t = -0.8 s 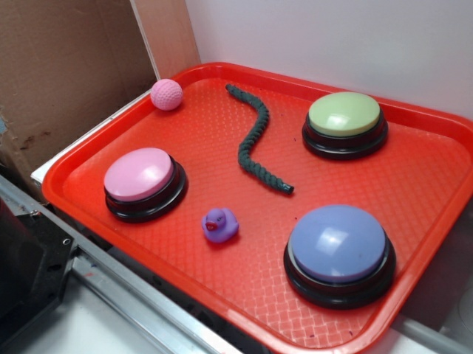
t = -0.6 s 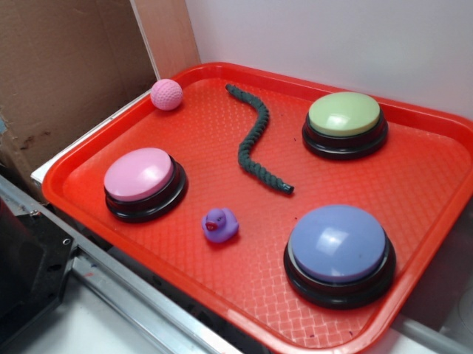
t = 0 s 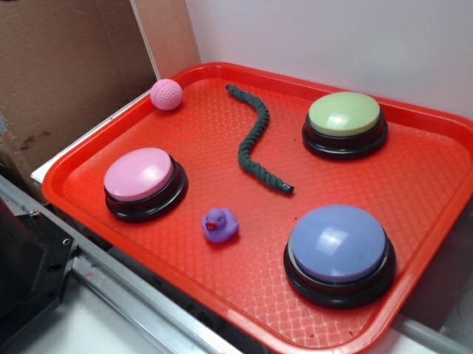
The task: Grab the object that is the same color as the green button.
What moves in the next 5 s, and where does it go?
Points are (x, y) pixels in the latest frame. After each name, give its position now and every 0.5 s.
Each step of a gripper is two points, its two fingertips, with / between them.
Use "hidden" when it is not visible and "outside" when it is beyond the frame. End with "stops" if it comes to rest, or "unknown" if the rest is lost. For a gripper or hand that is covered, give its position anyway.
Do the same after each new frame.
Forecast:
dark green rope: (253, 136) (253, 136) (253, 136) (253, 136) (253, 136) (253, 136) (253, 136) (253, 136) (250, 135) (235, 131) (225, 125)
robot's right gripper: outside outside outside outside outside outside (200, 66)/(246, 70) (218, 108)/(260, 114) (229, 120)/(268, 129) (233, 124)/(255, 130) (232, 110)/(245, 112)

